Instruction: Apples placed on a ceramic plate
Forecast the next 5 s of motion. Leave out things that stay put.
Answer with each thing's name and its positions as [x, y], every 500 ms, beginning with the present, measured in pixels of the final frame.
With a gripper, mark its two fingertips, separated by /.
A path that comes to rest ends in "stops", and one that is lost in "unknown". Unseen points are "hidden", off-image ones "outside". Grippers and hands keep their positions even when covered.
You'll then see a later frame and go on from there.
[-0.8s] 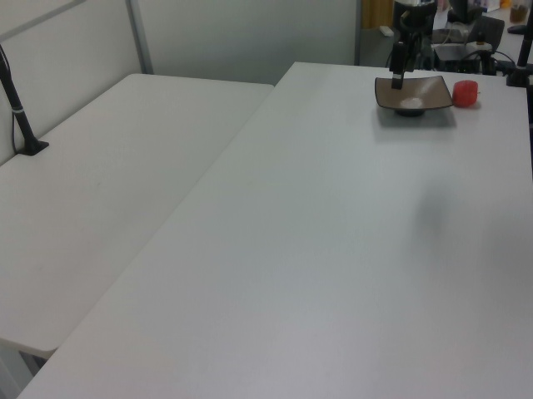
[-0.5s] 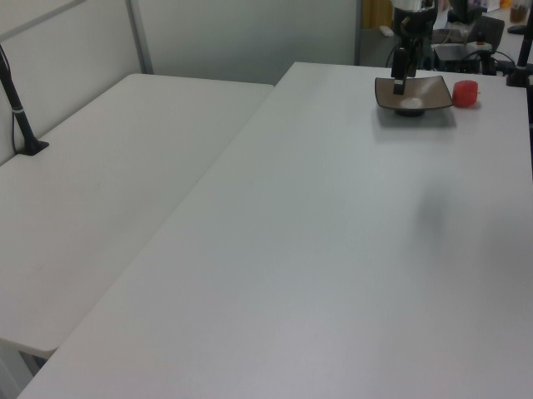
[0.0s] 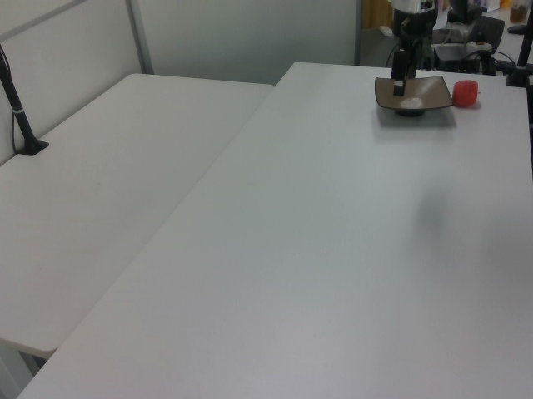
red apple: [465, 93] [465, 93] [465, 93] [465, 93] [465, 93] [465, 93] [465, 93] [465, 84] [456, 66] [429, 72] [411, 93]
gripper: [409, 79]/[399, 96] [433, 72]/[427, 90] [467, 52]/[466, 69] [477, 51]/[477, 70] [481, 67]/[479, 88] [473, 68]/[470, 89] [463, 84]/[462, 104] [462, 83]/[461, 99] [457, 57]/[452, 72] [433, 57]/[425, 74] [426, 63]/[417, 80]

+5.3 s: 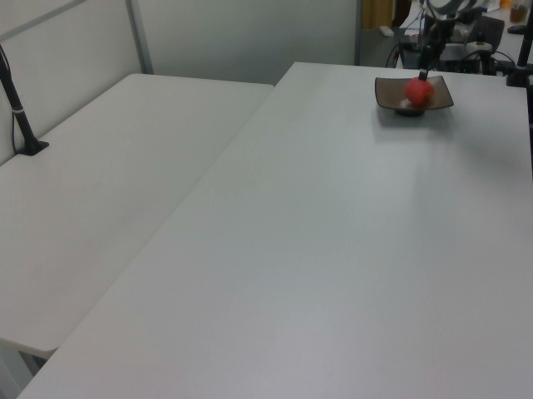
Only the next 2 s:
gripper: [433, 67]/[423, 80] [421, 66]/[406, 76] [421, 59]/[412, 70] [414, 71]/[406, 86] [412, 80]/[404, 96]

